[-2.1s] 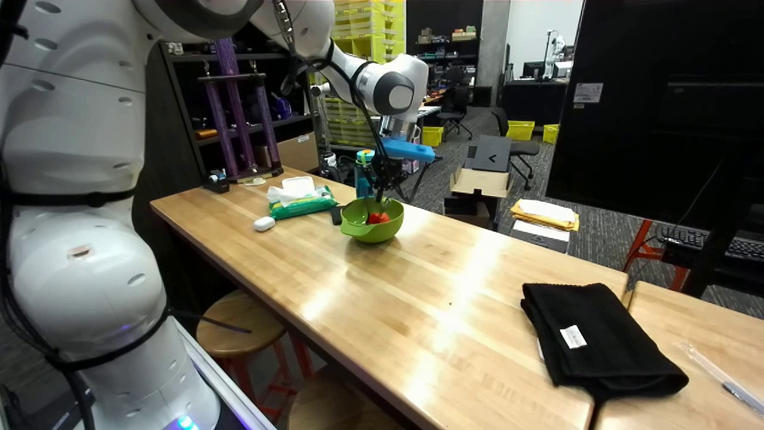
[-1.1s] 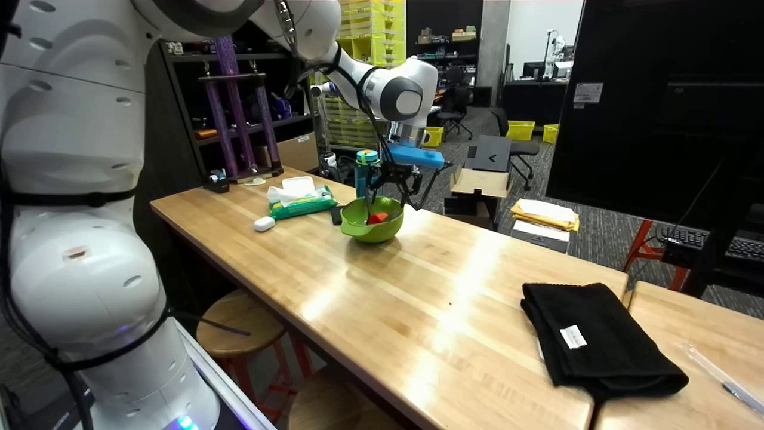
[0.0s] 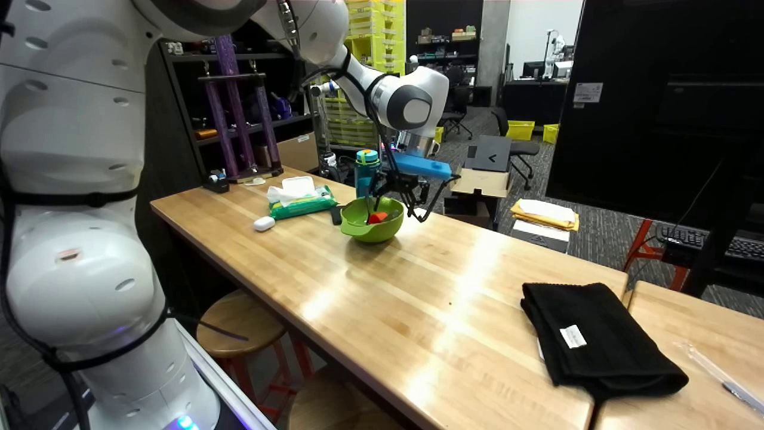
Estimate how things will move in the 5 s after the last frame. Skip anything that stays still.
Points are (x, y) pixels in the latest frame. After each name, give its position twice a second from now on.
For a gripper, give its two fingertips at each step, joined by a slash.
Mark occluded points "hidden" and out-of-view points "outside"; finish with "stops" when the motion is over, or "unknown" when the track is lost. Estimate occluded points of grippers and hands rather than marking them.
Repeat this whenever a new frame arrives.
gripper: (407, 216)/(376, 210) (397, 222)/(378, 218) (387, 221)/(385, 221) (382, 218)/(381, 218) (377, 211)/(375, 211) (385, 207)/(383, 207) (389, 212)/(388, 212) (386, 213)/(385, 213) (382, 210)/(381, 210) (381, 204)/(380, 205) (376, 200)/(375, 201)

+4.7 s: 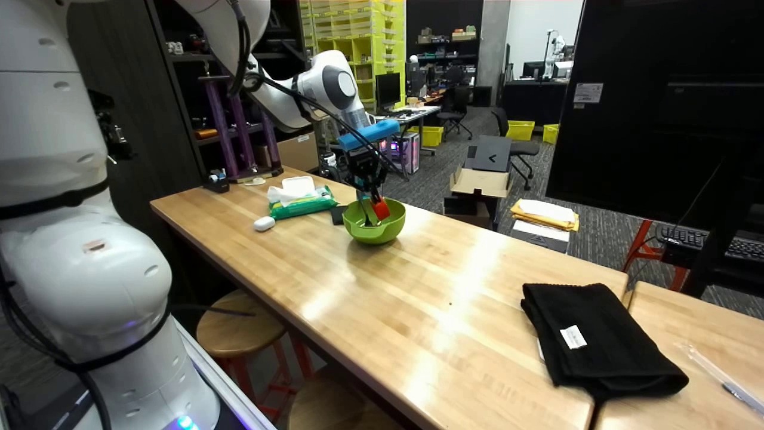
red measuring cup with metal handle: (380, 205) (379, 203) (379, 201) (391, 189) (412, 170) (424, 174) (430, 185) (428, 198) (423, 212) (418, 226) (410, 243)
gripper: (378, 202)/(377, 203) (376, 200)/(375, 200) (376, 200)/(375, 201) (380, 195)/(379, 195) (409, 169)/(408, 170) (410, 179)/(408, 180) (416, 187)/(414, 187) (409, 198)/(407, 197) (413, 214)/(411, 213) (409, 228)/(407, 227) (401, 245)/(400, 243)

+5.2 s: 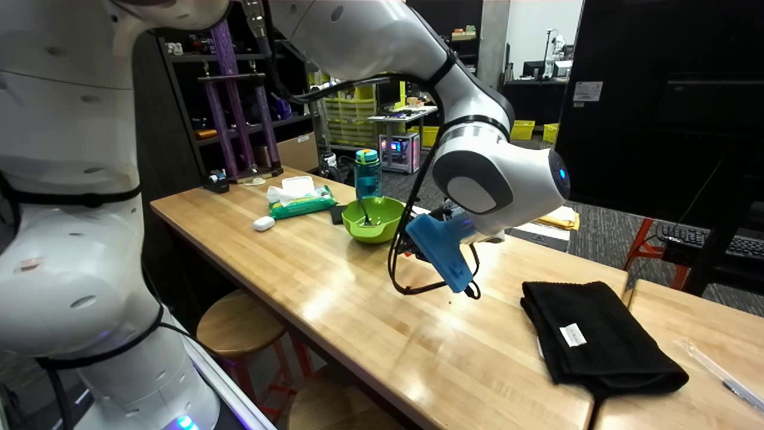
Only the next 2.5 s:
red measuring cup with metal handle: (408, 250) (405, 266) stops
gripper: (399, 251)/(398, 249) (399, 262)/(398, 261) (402, 268)/(398, 262) (408, 270)/(392, 248) (405, 246)/(378, 220) (405, 234)/(374, 214)

